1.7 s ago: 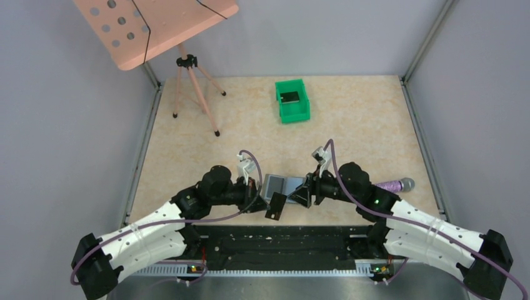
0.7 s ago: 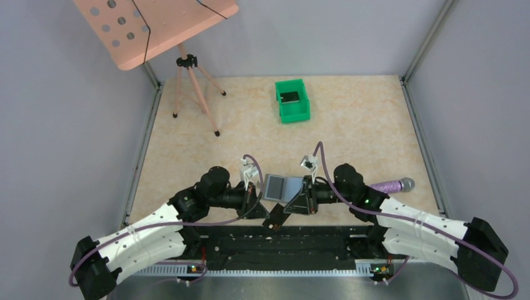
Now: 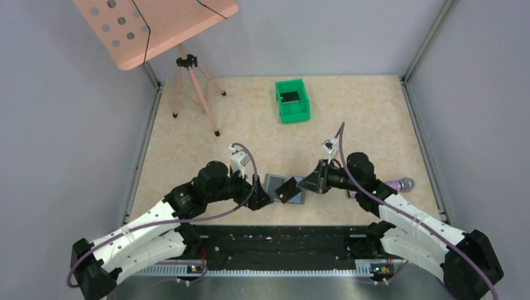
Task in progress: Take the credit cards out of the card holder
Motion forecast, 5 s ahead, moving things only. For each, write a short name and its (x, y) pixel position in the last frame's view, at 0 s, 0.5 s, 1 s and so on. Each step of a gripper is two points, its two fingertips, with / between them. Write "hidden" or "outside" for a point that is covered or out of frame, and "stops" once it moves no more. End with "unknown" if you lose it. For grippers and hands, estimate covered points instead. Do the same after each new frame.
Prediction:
black credit card: (288, 190) (296, 117) (294, 101) stops
robot's left gripper: (257, 191)/(273, 199) (236, 170)/(259, 174) (223, 177)/(247, 178) stops
robot's right gripper: (296, 184)/(296, 184) (306, 110)/(306, 110) (300, 95)/(300, 95) (296, 93)/(297, 93) (293, 91)/(293, 92) (291, 93)/(291, 93) (290, 90)/(293, 91) (291, 86)/(297, 88) (297, 80)/(300, 81) (287, 97)/(290, 97) (290, 98)/(293, 98)

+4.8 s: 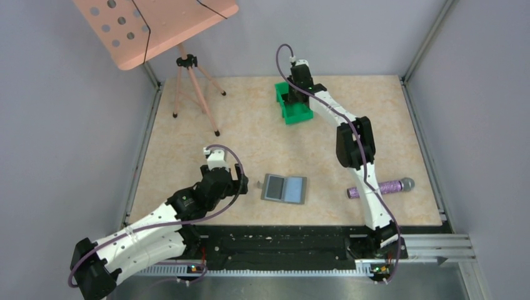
black credit card: (274, 187) (274, 187) (274, 187) (274, 187) (274, 187) (277, 188) (280, 188) (286, 189) (292, 190) stops
grey-blue card holder: (284, 189) (284, 189) (284, 189) (284, 189) (284, 189) (287, 189) (290, 188) (296, 189) (300, 189) stops
robot's left gripper: (224, 179)/(246, 178) (224, 178)/(246, 177) (229, 179)/(250, 178) (233, 183)/(254, 181) (238, 184)/(256, 182) (245, 185)/(261, 184) (258, 188)/(268, 186) (271, 189)/(271, 189) stops
robot's right gripper: (290, 97)/(292, 97) (289, 96)/(291, 96) (294, 100)/(299, 100) (286, 168)/(291, 168) (280, 189)/(285, 190) (290, 191)/(294, 190) (295, 188)/(299, 187) (291, 187)/(299, 186) (281, 186)/(296, 185) stops

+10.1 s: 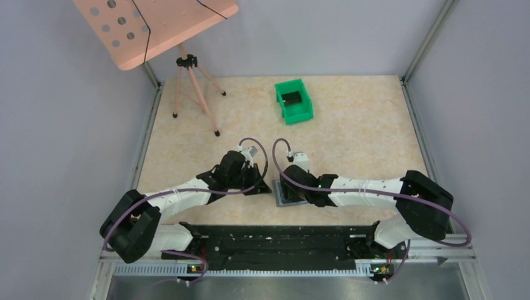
grey-blue card holder: (296, 191) (296, 191) (296, 192) (295, 192) (296, 191) (295, 190) (295, 188) (296, 188) (293, 186) (288, 188) (285, 190)
robot's left gripper: (270, 191)/(270, 191) (270, 190)/(270, 190) (270, 190)/(270, 190) (270, 191)/(270, 191) (270, 190)/(270, 190) (269, 191)/(269, 191) (269, 191)/(269, 191) (269, 191)/(269, 191) (269, 191)/(269, 191) (266, 192)/(266, 192) (254, 189)/(262, 187)
robot's right gripper: (281, 194)/(294, 192) (278, 194)/(292, 192) (282, 194)/(290, 192) (281, 196)/(293, 195) (279, 197)/(289, 196) (282, 196)/(292, 195) (284, 194)/(292, 193) (284, 195)/(293, 194) (286, 194)/(301, 192) (287, 190)/(302, 187) (294, 173)/(301, 172)

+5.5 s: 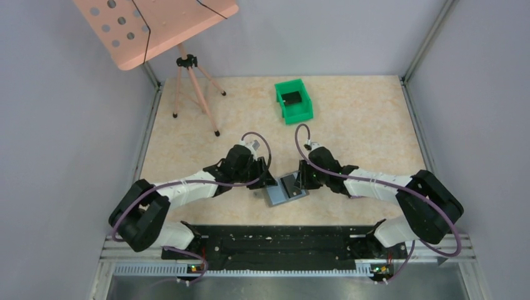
black credit card: (291, 186) (288, 188) (287, 190) (287, 190) (286, 191) (284, 190) (280, 189) (277, 189) (279, 193) (281, 197) (281, 198)
robot's left gripper: (271, 185)/(277, 183) (273, 186)/(279, 185) (274, 188)/(279, 187) (278, 188)/(282, 187) (281, 188)/(281, 188) (279, 187)/(279, 187) (275, 187)/(275, 187) (272, 186)/(272, 186) (275, 190)/(275, 190) stops
robot's right gripper: (295, 184)/(300, 184) (296, 187)/(296, 187) (297, 190)/(297, 190) (295, 191)/(295, 191) (295, 191)/(295, 191) (296, 191)/(296, 191) (301, 192)/(301, 192) (297, 179)/(300, 178) (285, 181)/(288, 175) (285, 188)/(287, 183) (286, 188)/(286, 186)

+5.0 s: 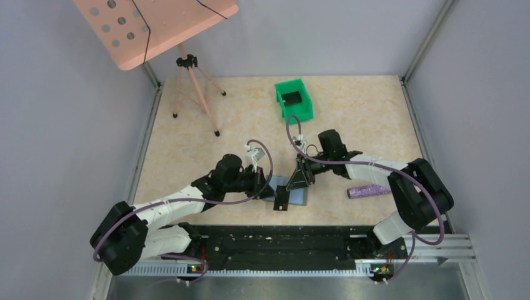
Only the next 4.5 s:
black credit card: (282, 198) (282, 195) (289, 161) (297, 119) (300, 95) (292, 98) stops
robot's left gripper: (276, 194)/(276, 194) (273, 192)/(275, 193) (253, 176)/(272, 180) (243, 174)/(263, 177) (241, 166)/(262, 171) (236, 166)/(258, 172) stops
robot's right gripper: (286, 188)/(286, 186) (286, 187)/(286, 187) (300, 146)/(300, 146) (312, 92)/(312, 92) (305, 94)/(306, 94) (295, 95)/(295, 95) (293, 95)/(293, 95) (291, 93)/(292, 93) (292, 88)/(296, 89) (291, 85)/(296, 86)

